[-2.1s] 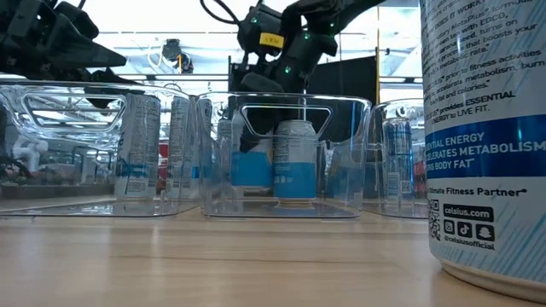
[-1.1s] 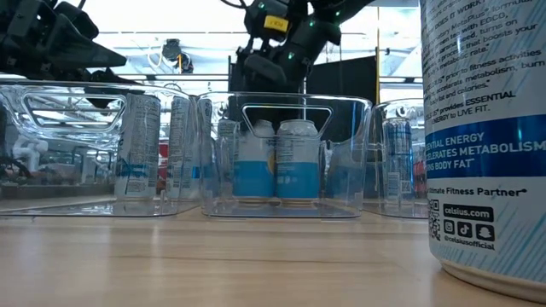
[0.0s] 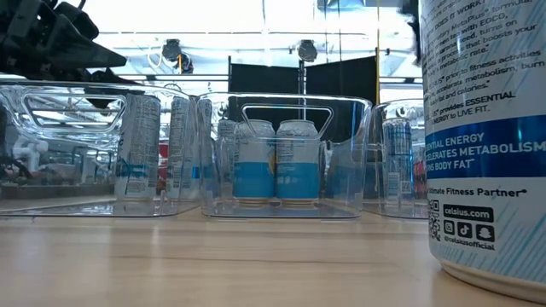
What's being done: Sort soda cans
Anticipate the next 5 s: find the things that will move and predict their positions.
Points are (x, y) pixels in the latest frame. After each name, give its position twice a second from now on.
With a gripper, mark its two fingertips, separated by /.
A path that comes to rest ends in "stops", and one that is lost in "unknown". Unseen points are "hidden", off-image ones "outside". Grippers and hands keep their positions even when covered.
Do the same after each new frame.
slim blue Red Bull can: hidden hidden hidden hidden hidden hidden (432, 119) (397, 105) (354, 88) (354, 117) (354, 143)
robot's right gripper: (414, 78)/(441, 79) (450, 88)/(485, 87) (443, 105)/(477, 105) (444, 142)/(478, 142) (447, 157)/(481, 159) (450, 159)/(473, 160) (432, 113)/(452, 119) (385, 50)/(396, 68) (356, 68)/(370, 86) (353, 106)/(369, 115) (345, 135)/(360, 138)

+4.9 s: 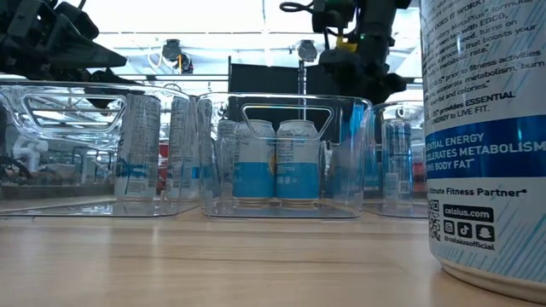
slim blue Red Bull can: (353, 141) (355, 151) (357, 157) stops
robot's right gripper: (345, 133)/(360, 136) (344, 138)/(359, 138) (347, 138)/(363, 142) (344, 138)/(363, 142) (340, 116)/(358, 122) (363, 83)/(380, 91) (439, 55)/(462, 64) (495, 112)/(522, 115) (507, 119)/(535, 121) (497, 116)/(532, 122) (507, 120)/(526, 124)

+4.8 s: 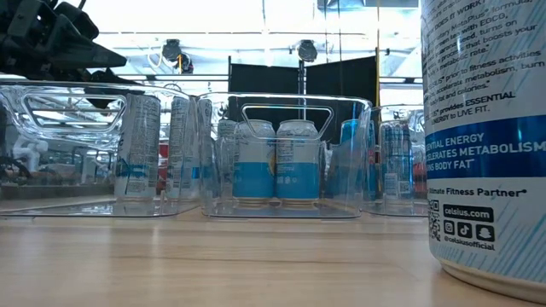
white and blue Spindrift can: hidden hidden hidden hidden hidden hidden hidden (310, 44) (272, 101) (257, 140) (254, 155)
robot's right gripper: (510, 118)/(533, 123) (524, 140)/(538, 141) (517, 144)/(532, 146) (542, 159)/(538, 155) outside (533, 139)/(535, 141) (460, 62)/(471, 77) (323, 27)/(328, 57) (272, 75)/(282, 90) (262, 140)/(274, 141) (255, 146)/(267, 146)

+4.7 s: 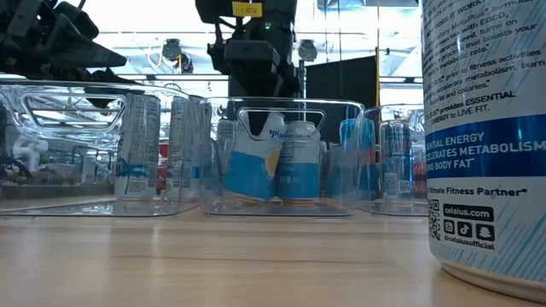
robot's right gripper: (258, 146)/(271, 146) (254, 146)/(267, 146) (253, 146)/(266, 146) (253, 145)/(266, 146) (267, 131)/(281, 134) (295, 17)/(316, 36) (391, 25)/(418, 38) (510, 85)/outside outside outside outside

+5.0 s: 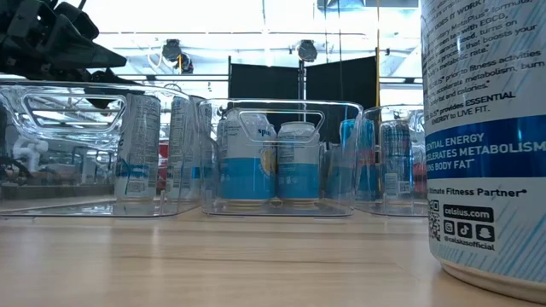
white and blue Spindrift can: hidden hidden hidden (361, 50) (332, 103) (317, 127) (310, 152) (304, 158) stops
robot's right gripper: outside outside outside/(487, 17) (369, 31)/(375, 61) (336, 93)/(344, 111) (312, 114)/(323, 128) (310, 154)/(318, 159) (304, 156)/(315, 162) (303, 144)/(313, 153) (331, 79)/(341, 86) (468, 65)/(486, 81)

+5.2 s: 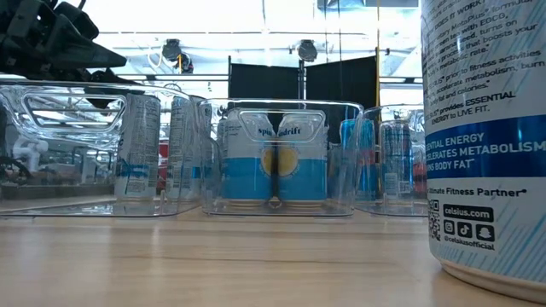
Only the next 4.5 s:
robot's right gripper: (502, 79)/(515, 92) (500, 78)/(514, 97) (496, 68)/(516, 95) outside outside outside outside outside outside (435, 58)/(447, 73)

